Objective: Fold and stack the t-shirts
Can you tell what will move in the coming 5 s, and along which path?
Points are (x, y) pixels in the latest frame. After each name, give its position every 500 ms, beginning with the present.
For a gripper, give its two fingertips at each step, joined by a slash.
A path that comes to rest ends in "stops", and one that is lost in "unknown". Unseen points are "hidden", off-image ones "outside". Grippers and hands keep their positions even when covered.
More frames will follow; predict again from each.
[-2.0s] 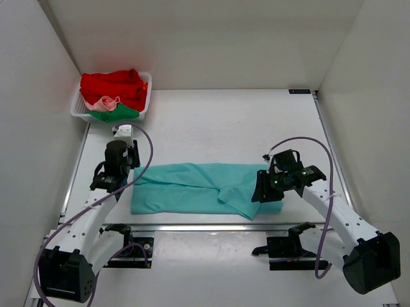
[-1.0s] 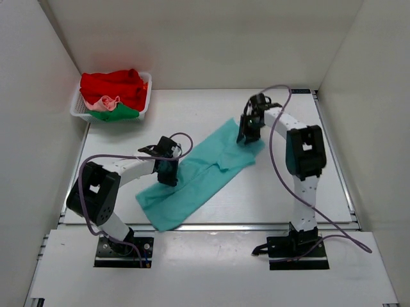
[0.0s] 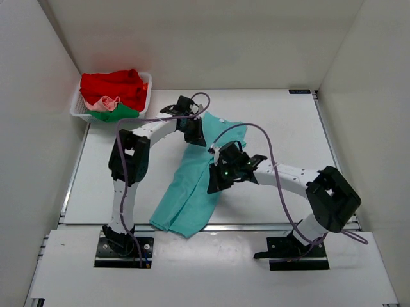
teal t-shirt: (201, 175) (205, 171) (214, 160) (215, 155) (215, 152) (215, 152) (215, 152) (215, 152) (215, 153) (218, 160) (216, 147)
robot's left gripper: (205, 145)/(205, 145) (203, 135)/(203, 135) (205, 116)/(205, 116) (192, 128)/(195, 127) (181, 192)/(184, 191) (187, 198)/(190, 197) (189, 203)/(196, 202) (196, 204)/(201, 203) (197, 205)/(197, 205) (192, 210)/(192, 210) (194, 178)/(194, 178)
robot's right gripper: (207, 191)/(208, 191) (216, 195)/(218, 195) (230, 168)/(233, 167) (220, 189)/(222, 188) (218, 198)/(219, 198) (218, 200)/(219, 200) (225, 190)/(234, 191) (241, 204)/(251, 207) (239, 206)/(240, 206) (242, 219)/(244, 219) (237, 186)/(239, 186)

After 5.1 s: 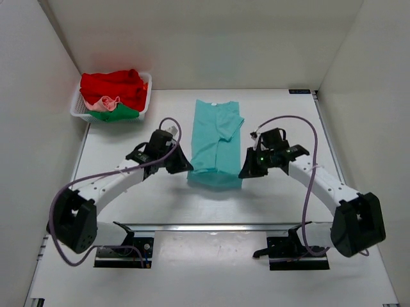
teal t-shirt: (216, 145) (216, 138) (216, 136) (216, 136) (216, 137) (217, 143) (215, 157) (215, 169) (215, 156) (217, 144) (218, 136)
robot's left gripper: (192, 168)/(192, 168) (194, 137)/(194, 137) (182, 130)/(189, 126) (184, 166)/(193, 163) (185, 165)/(192, 162) (193, 170)/(193, 170) (190, 184)/(190, 184) (186, 190)/(186, 190) (187, 146)/(187, 146) (194, 117)/(195, 116) (180, 121)/(186, 117)
robot's right gripper: (239, 176)/(241, 177) (239, 140)/(240, 140) (245, 136)/(253, 138) (237, 170)/(244, 173) (233, 168)/(242, 172) (239, 175)/(241, 175) (238, 191)/(239, 191) (235, 205)/(236, 205) (240, 157)/(242, 158) (239, 125)/(240, 126) (237, 119)/(246, 123)

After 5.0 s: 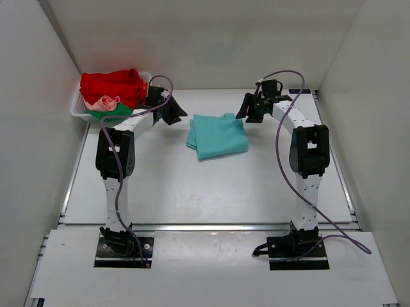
teal t-shirt: (218, 136) (218, 136) (218, 136) (221, 137) (223, 140) (224, 141) (218, 137) (245, 125) (288, 111) (291, 110) (292, 109)
robot's left gripper: (181, 120)/(187, 115) (184, 142)/(190, 139) (191, 140)/(191, 140) (191, 146)/(197, 142) (187, 127)/(193, 122) (182, 136)/(188, 132) (177, 139)/(183, 134) (175, 142)/(181, 138) (175, 151)/(181, 147) (174, 156)/(183, 153) (170, 169)/(185, 168)
robot's right gripper: (236, 118)/(245, 121) (216, 134)/(227, 133) (203, 147)/(212, 144) (212, 138)/(223, 136) (218, 140)/(229, 139) (252, 133)/(264, 137) (226, 147)/(227, 148) (266, 131)/(268, 131) (310, 117)/(312, 117) (310, 106)/(333, 105) (264, 158)/(288, 154)

